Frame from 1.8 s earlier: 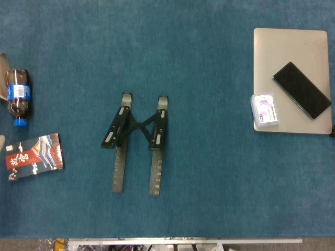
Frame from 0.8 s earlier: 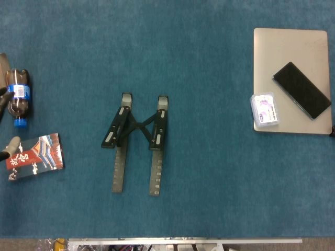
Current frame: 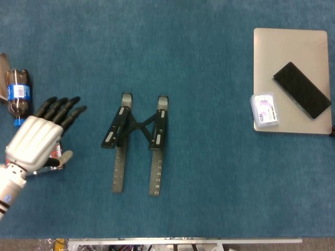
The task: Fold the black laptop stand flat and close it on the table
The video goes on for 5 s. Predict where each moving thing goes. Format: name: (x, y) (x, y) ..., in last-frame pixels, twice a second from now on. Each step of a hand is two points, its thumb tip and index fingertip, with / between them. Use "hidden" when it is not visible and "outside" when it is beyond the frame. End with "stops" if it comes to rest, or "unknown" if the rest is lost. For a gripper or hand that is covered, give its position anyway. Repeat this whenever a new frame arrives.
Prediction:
black laptop stand: (138, 138) (138, 138) (139, 137) (140, 137) (141, 136) (142, 133) (143, 130) (144, 129) (146, 128) (147, 128) (151, 124)
left robot hand: (71, 152)/(86, 107) (105, 152)/(123, 109) (117, 141)/(135, 95) (127, 128)/(143, 81) (134, 115)/(150, 68) (134, 103)/(149, 57) (135, 100)/(150, 55) (141, 100)/(155, 58) (140, 99)/(156, 57) (146, 104)/(163, 60) (154, 101)/(169, 57)
right robot hand: outside outside outside (327, 108)/(330, 52) (309, 121)/(311, 62) (309, 125)/(309, 65) (312, 124)/(314, 64) (317, 123)/(320, 63) (319, 124)/(324, 63) stops

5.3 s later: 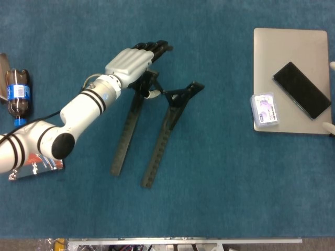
black laptop stand: (155, 118) (151, 114) (147, 113) stops
left robot hand: (160, 92)/(172, 48) (158, 88)/(170, 45) (140, 91)/(154, 49) (128, 90)/(144, 49) (118, 85)/(130, 41) (99, 86)/(106, 48) (88, 100)/(93, 67) (111, 122)/(118, 94) (133, 117)/(142, 94) (138, 111)/(145, 91) (142, 110)/(148, 90)
right robot hand: (323, 124)/(330, 64) (325, 124)/(332, 64) (324, 125)/(331, 65) (324, 126)/(332, 66) (323, 127)/(330, 66) (321, 121)/(328, 60) (314, 113)/(319, 51) (312, 115)/(318, 52) (317, 116)/(324, 54) (323, 117)/(332, 54) (328, 117)/(334, 56)

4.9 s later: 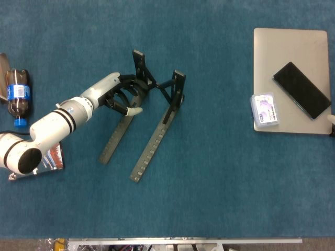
left robot hand: (142, 109)/(148, 89) (138, 115)/(144, 93) (138, 127)/(145, 103) (156, 133)/(163, 109) (170, 128)/(177, 106) (173, 122)/(179, 102) (170, 121)/(176, 101) (145, 117)/(150, 89) (135, 103)/(142, 70) (140, 95)/(147, 63) (140, 89)/(143, 51)

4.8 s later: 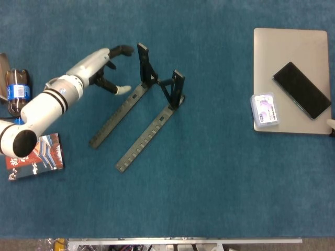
black laptop stand: (143, 106) (143, 110) (139, 115) (138, 117) stops
left robot hand: (130, 88)/(134, 50) (153, 91)/(157, 52) (141, 96)/(148, 67) (129, 99)/(137, 67) (118, 100)/(126, 64) (109, 100)/(113, 56) (99, 107)/(96, 61) (77, 113)/(72, 66) (71, 131)/(72, 85) (75, 132)/(77, 85) (78, 120)/(78, 71)
right robot hand: (327, 122)/(334, 60) (327, 122)/(334, 61) (325, 123)/(334, 62) (323, 123)/(332, 62) (323, 123)/(331, 62) (324, 123)/(333, 62) (326, 120)/(334, 60) (327, 118)/(334, 58) (321, 125)/(326, 63) (293, 145)/(287, 84) (257, 170)/(235, 120)

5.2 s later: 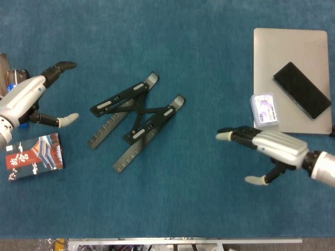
left robot hand: (78, 115)/(76, 65) (78, 106)/(73, 56) (71, 102)/(65, 52) (70, 102)/(64, 52) (69, 104)/(63, 53) (71, 106)/(65, 55) (67, 106)/(61, 55) (64, 106)/(58, 54) (64, 106)/(58, 55) (66, 106)/(61, 56) (74, 114)/(73, 64)
right robot hand: (245, 179)/(217, 136) (215, 189)/(188, 150) (189, 186)/(163, 150) (173, 180)/(149, 143) (170, 170)/(149, 132) (173, 175)/(151, 135) (156, 183)/(135, 146) (155, 169)/(140, 133) (168, 174)/(148, 136) (187, 173)/(163, 131) (212, 159)/(185, 119)

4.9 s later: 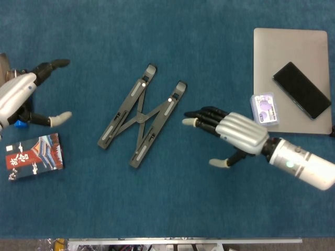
black laptop stand: (142, 116) (142, 116) (142, 116) (142, 116) (143, 116) (147, 120) (154, 126) (155, 127) stops
left robot hand: (71, 113)/(70, 62) (92, 114)/(92, 81) (105, 109)/(104, 90) (109, 113)/(105, 98) (112, 124)/(107, 110) (122, 139)/(118, 126) (133, 153)/(130, 139) (129, 143)/(126, 129) (134, 137)/(132, 125) (136, 135)/(134, 124) (134, 134)/(132, 125)
right robot hand: (210, 162)/(183, 121) (227, 143)/(201, 101) (241, 128)/(218, 84) (247, 127)/(226, 82) (250, 128)/(230, 83) (253, 128)/(234, 82) (254, 129)/(235, 83) (241, 140)/(211, 96) (217, 143)/(182, 108) (206, 142)/(170, 111) (196, 136)/(162, 106)

